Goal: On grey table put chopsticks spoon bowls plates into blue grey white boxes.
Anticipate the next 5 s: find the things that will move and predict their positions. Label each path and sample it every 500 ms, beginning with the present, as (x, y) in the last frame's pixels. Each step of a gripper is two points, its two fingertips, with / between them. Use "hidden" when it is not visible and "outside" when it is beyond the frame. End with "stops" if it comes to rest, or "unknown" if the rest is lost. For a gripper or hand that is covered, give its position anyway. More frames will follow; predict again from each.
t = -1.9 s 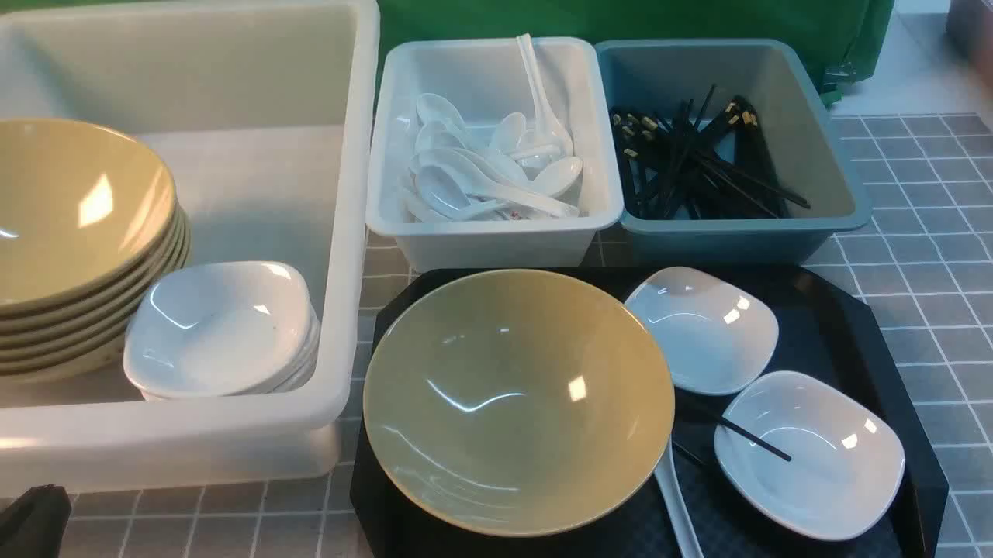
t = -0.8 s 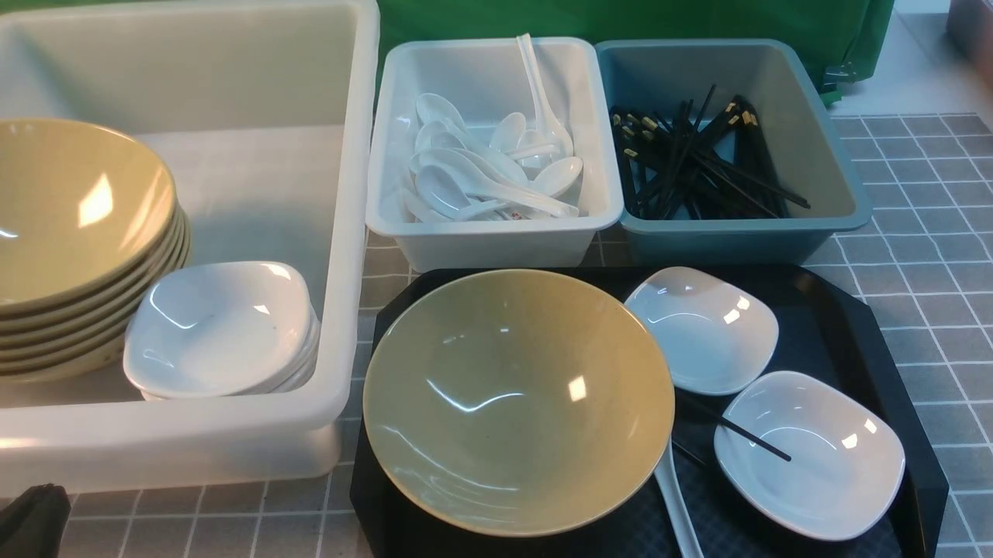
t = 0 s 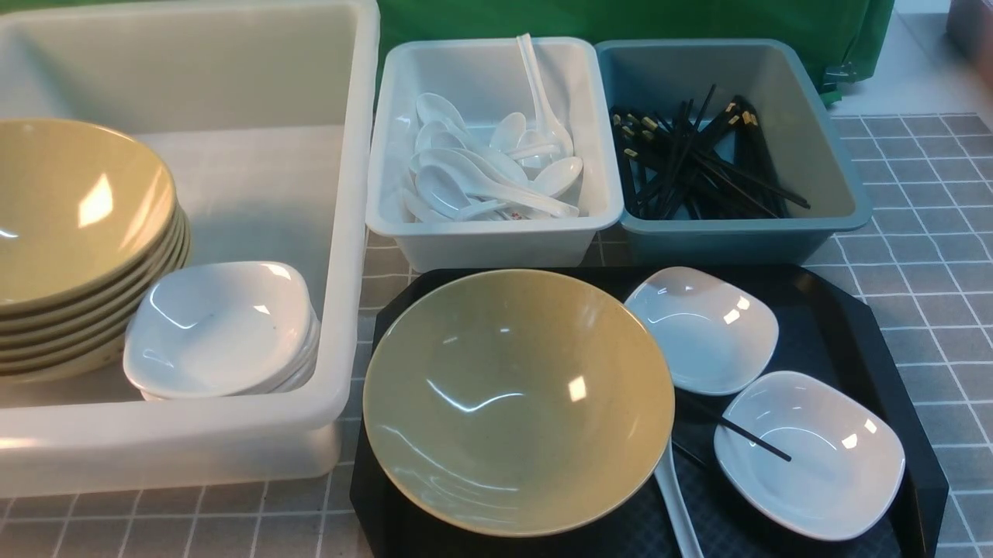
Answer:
large yellow bowl: (518, 401) (518, 401) (518, 401) (518, 401) (523, 404) (529, 407) (556, 408) (509, 335) (199, 114) (19, 143) (16, 192)
robot's left gripper: outside outside (39, 29)/(39, 29) (468, 176)/(475, 180) (458, 266)/(499, 313) (451, 327)/(490, 364) (484, 334)/(496, 344) (506, 249)/(508, 250) outside outside outside
robot's right gripper: outside outside outside outside (989, 530)/outside stops

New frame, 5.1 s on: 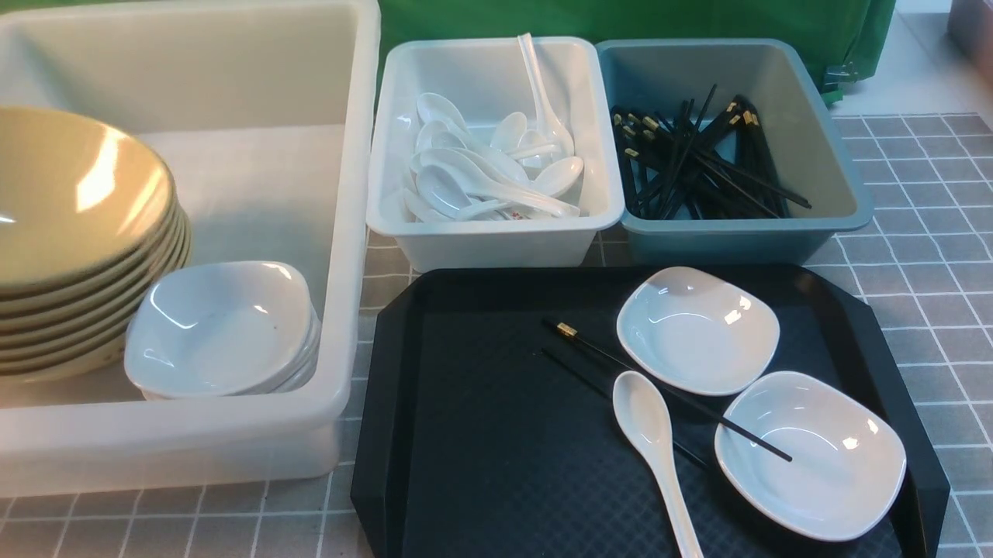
white soup spoon: (659, 460) (659, 460) (659, 460) (659, 460) (651, 465) (610, 397) (551, 278) (492, 160) stops
black chopstick with gold band: (669, 391) (669, 391) (669, 391) (669, 391) (669, 391) (669, 391) (669, 391) (669, 391) (669, 391) (641, 405) (586, 434)
robot's left gripper: outside outside outside (82, 415)/(82, 415) (61, 406)/(61, 407) (57, 400)/(57, 400) stops
robot's right gripper: (987, 530)/outside (987, 526)/outside (896, 549)/(915, 538) (711, 534)/(745, 514) (663, 542)/(684, 529) (630, 416)/(638, 409) (468, 143)/(492, 128) (718, 303)/(761, 284) (723, 362)/(760, 346) (722, 344)/(766, 326) (722, 338)/(768, 320)

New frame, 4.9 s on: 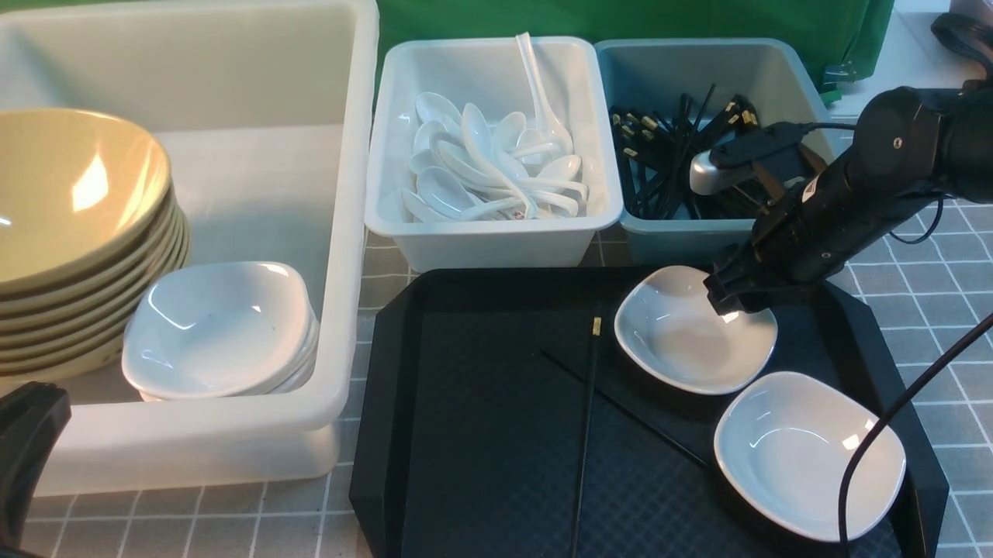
small white dish: (695, 330) (688, 308) (681, 285) (482, 288) (283, 290) (216, 290) (219, 310) (216, 324) stops
small white dish: (808, 454) (808, 454) (808, 454) (808, 454) (808, 454) (808, 454) (808, 454) (808, 454) (712, 405) (470, 282) (257, 220)
robot's left gripper: (55, 397)/(56, 397) (55, 397)/(56, 397) (59, 396)/(59, 396) (57, 393)/(57, 393) (48, 384)/(49, 384) stops
robot's right gripper: (722, 337)/(768, 319) (728, 367)/(762, 354) (730, 291)/(737, 289) (440, 210)/(446, 206) (246, 274)/(253, 269) (245, 298)/(265, 281) (430, 177)/(473, 124) (838, 428)/(887, 388) (807, 465)/(842, 440) (759, 283)/(765, 280) (295, 232)/(302, 226)

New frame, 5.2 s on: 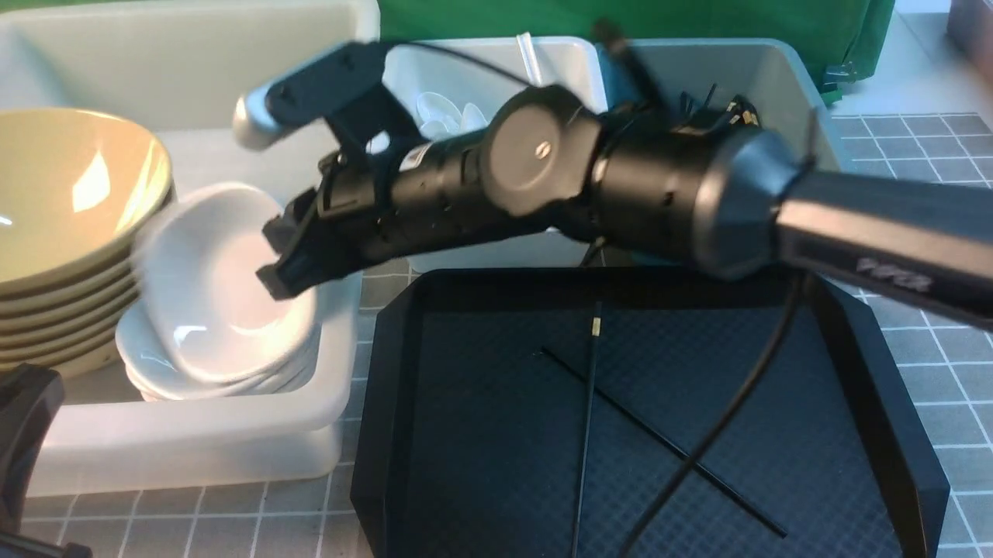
small white dish: (225, 282) (212, 316) stops
black chopstick with gold band: (586, 434) (585, 434) (585, 434) (592, 437) (561, 439) (557, 439) (557, 439) (557, 439) (557, 439) (564, 438) (588, 423)
black chopstick: (663, 442) (663, 442) (664, 439) (693, 436) (762, 402) (713, 142) (726, 162) hidden (728, 164) (728, 164) hidden
robot's right gripper: (268, 278)/(282, 268) (532, 232)/(577, 191) (678, 478)/(711, 448) (699, 465)/(703, 461) (757, 428)/(760, 424) (701, 142)/(706, 137) (711, 114)/(753, 108) (609, 355)/(656, 331) (569, 424)/(613, 405) (557, 427)/(593, 412) (574, 424)/(580, 420)

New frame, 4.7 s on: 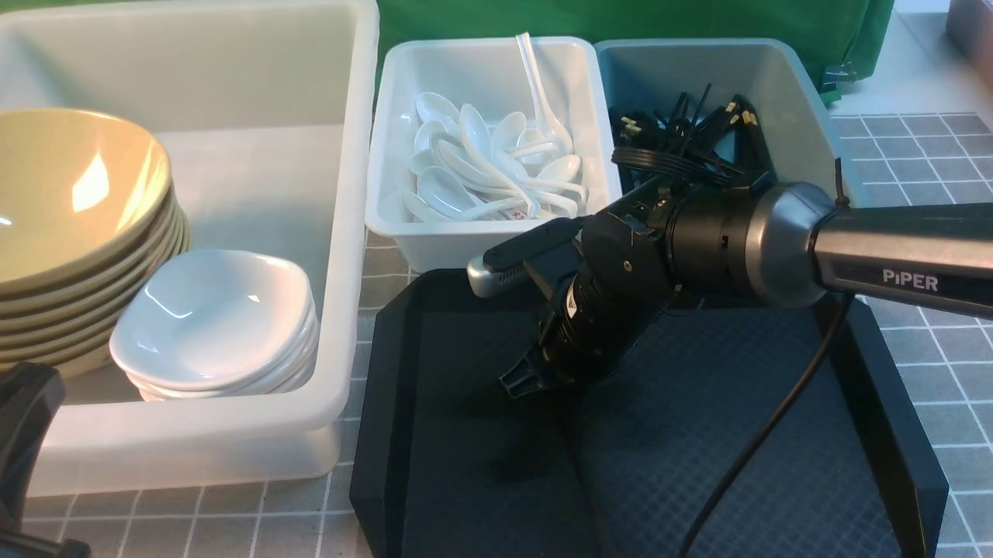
black chopstick with gold band: (571, 437) (603, 410) (636, 132) (694, 118) (689, 130) (684, 143) (680, 155) stops
robot's left gripper: (47, 376)/(48, 377) (47, 376)/(48, 377) (47, 376)/(48, 376) (46, 375)/(47, 376) (48, 377)/(48, 377) (48, 377)/(48, 377) (48, 377)/(49, 378) (50, 379)/(50, 379) (52, 382)/(52, 382) (43, 408)/(44, 408) (57, 488)/(58, 488)
robot's right gripper: (566, 425)/(587, 414) (584, 426)/(590, 422) (607, 132)/(614, 127) (696, 79)/(722, 72) outside (897, 406)/(901, 402) (930, 465)/(935, 461) outside outside stops

